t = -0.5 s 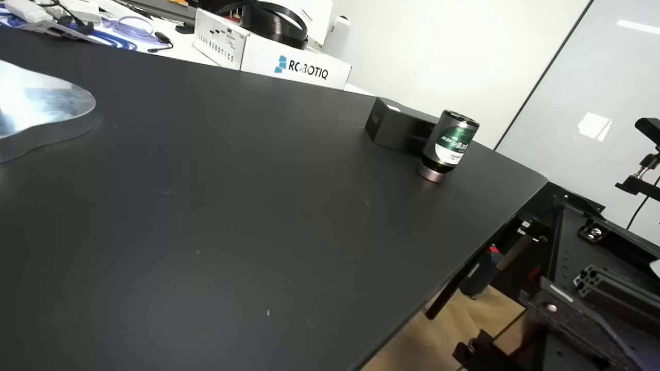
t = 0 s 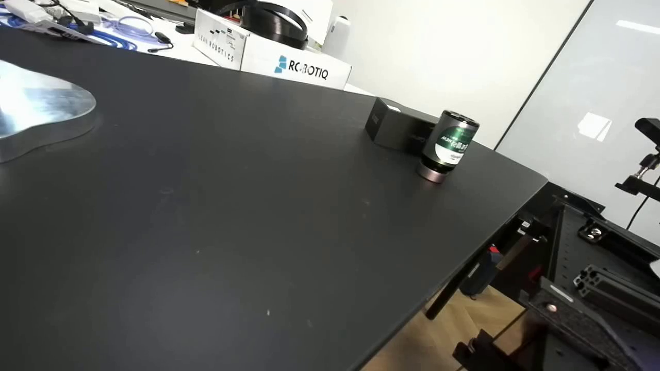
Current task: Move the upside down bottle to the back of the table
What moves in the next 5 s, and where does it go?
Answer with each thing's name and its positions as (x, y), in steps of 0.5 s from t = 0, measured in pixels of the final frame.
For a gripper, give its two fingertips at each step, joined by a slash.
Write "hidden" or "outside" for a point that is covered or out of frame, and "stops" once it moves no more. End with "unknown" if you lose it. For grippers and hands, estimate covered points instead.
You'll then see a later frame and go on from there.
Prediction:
dark bottle with green label: (449, 145) (449, 145) (449, 145) (449, 145) (449, 145) (449, 145) (449, 145) (449, 145) (444, 136) (437, 115) (425, 71)
gripper: outside outside (482, 17)/outside (485, 65)/(449, 47) (478, 97)/(441, 82) (478, 115)/(439, 103) (481, 123)/(442, 111) (473, 131)/(434, 119) (462, 139)/(434, 130) (453, 106)/(426, 92) (455, 38)/(430, 14)

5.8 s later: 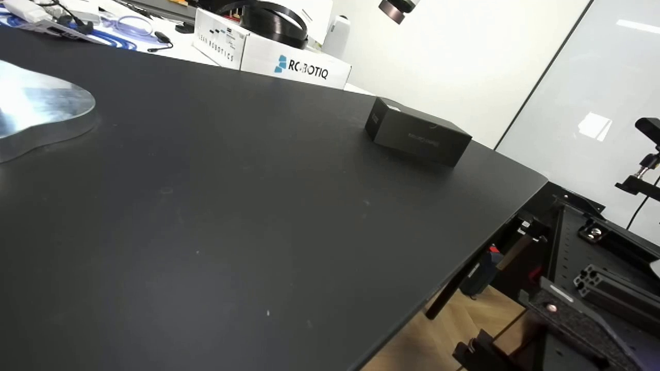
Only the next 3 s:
dark bottle with green label: (406, 0) (388, 17) (372, 38) (365, 64) (365, 81) (365, 90) (365, 90)
gripper: outside (404, 2)/outside (383, 39)/(363, 26) (377, 62)/(356, 52) (377, 80)/(357, 73) (377, 86)/(356, 79) (377, 31)/(348, 14)

